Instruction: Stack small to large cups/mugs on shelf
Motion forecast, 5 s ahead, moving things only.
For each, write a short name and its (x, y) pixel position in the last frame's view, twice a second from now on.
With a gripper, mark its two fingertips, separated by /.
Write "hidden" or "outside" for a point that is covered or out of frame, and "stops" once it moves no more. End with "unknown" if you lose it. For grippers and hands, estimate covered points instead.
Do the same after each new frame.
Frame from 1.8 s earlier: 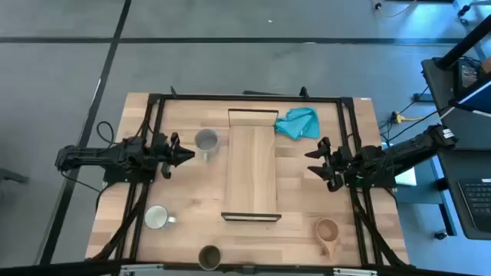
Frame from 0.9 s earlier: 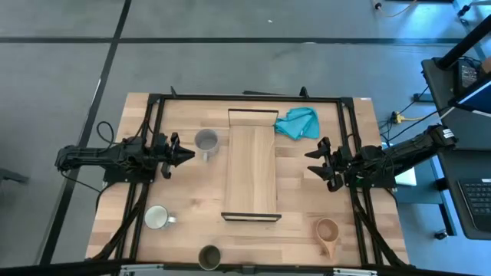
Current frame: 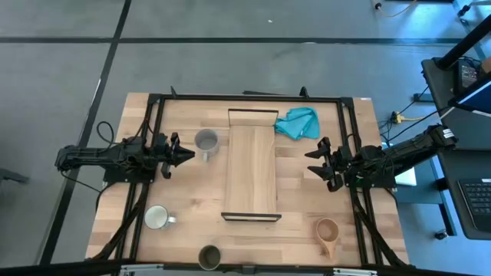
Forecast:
robot's right gripper: (308, 167)/(305, 155) (310, 165)/(307, 154) (324, 139)/(320, 129) (353, 130)/(351, 114) (317, 129)/(317, 115) (333, 157)/(334, 145) (339, 191)/(338, 180) (350, 218)/(354, 206) (323, 219)/(330, 210) (318, 221)/(329, 215) (315, 220)/(325, 215)

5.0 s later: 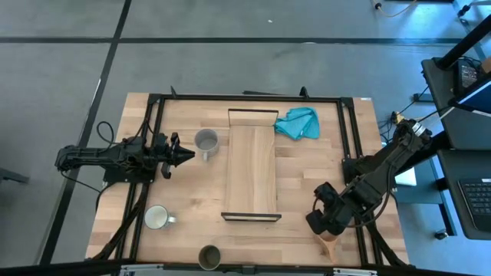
wooden cup with handle: (328, 236) (328, 236) (328, 236) (328, 236) hidden hidden hidden hidden hidden hidden (279, 172)
robot's right gripper: (315, 220)/(325, 215) (304, 213)/(314, 209) (330, 222)/(340, 215) (332, 234)/(343, 229) (331, 231)/(343, 228) (333, 230)/(339, 228) (335, 228)/(336, 228) (333, 226)/(334, 226) (330, 193)/(331, 192) (296, 166)/(297, 166) (277, 166)/(277, 165)

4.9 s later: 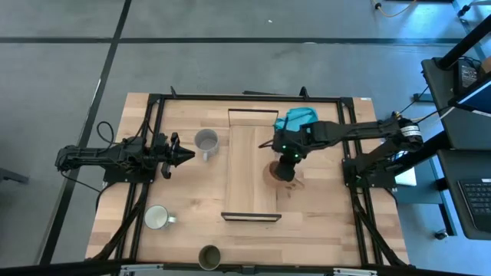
wooden cup with handle: (281, 175) (270, 160) (258, 145) (255, 138) (254, 137) (254, 136) (255, 134) stops
robot's left gripper: (195, 154)/(195, 156) (195, 154)/(195, 156) (195, 154)/(195, 156) (195, 154)/(195, 156) (195, 154)/(195, 156) (195, 154)/(195, 156) (195, 154)/(195, 156) (195, 154)/(195, 155) (195, 154)/(195, 155) (194, 152)/(194, 154) (184, 143)/(183, 145)
robot's right gripper: (279, 166)/(280, 165) (260, 161)/(260, 160) (251, 136)/(251, 134) (252, 124)/(252, 122) (253, 128)/(253, 126) (251, 128)/(251, 126) (250, 129)/(251, 122) (243, 119)/(244, 110) (224, 136)/(226, 128) (208, 136)/(211, 129) (208, 137)/(210, 130)

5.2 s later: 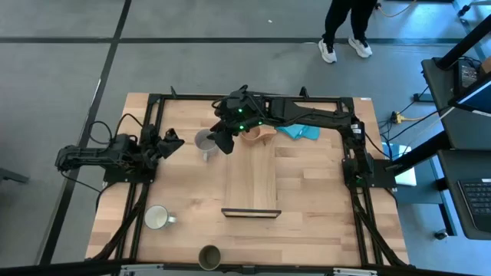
robot's right gripper: (208, 137)/(211, 130) (203, 135)/(206, 128) (201, 133)/(204, 126) (201, 132)/(203, 125) (199, 121)/(202, 114) (200, 122)/(202, 116) (200, 124)/(203, 118) (200, 122)/(202, 116) stops

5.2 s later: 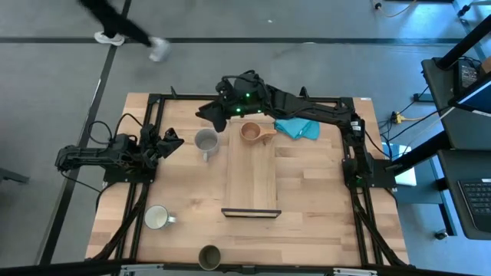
robot's left gripper: (184, 141)/(183, 142) (184, 141)/(183, 142) (184, 141)/(183, 142) (184, 141)/(183, 142) (184, 141)/(183, 142) (184, 141)/(183, 142) (182, 140)/(180, 141) (180, 132)/(179, 133) (177, 130)/(176, 130) (183, 140)/(184, 142) (188, 140)/(188, 142)
robot's right gripper: (195, 114)/(199, 109) (194, 121)/(197, 116) (190, 124)/(193, 119) (186, 121)/(189, 116) (184, 119)/(187, 114) (184, 129)/(185, 123) (186, 138)/(186, 131) (186, 127)/(187, 121) (185, 126)/(187, 120) (199, 136)/(201, 130) (217, 145)/(220, 138)

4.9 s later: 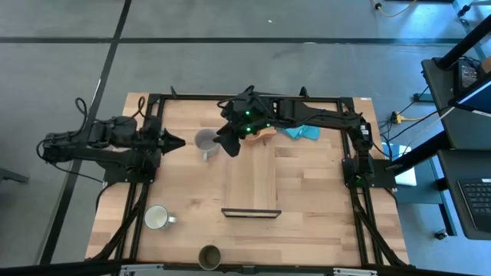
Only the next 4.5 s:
robot's right gripper: (214, 143)/(217, 136) (226, 141)/(231, 134) (221, 145)/(225, 137) (221, 144)/(225, 137) (221, 144)/(225, 137) (221, 144)/(225, 137) stops

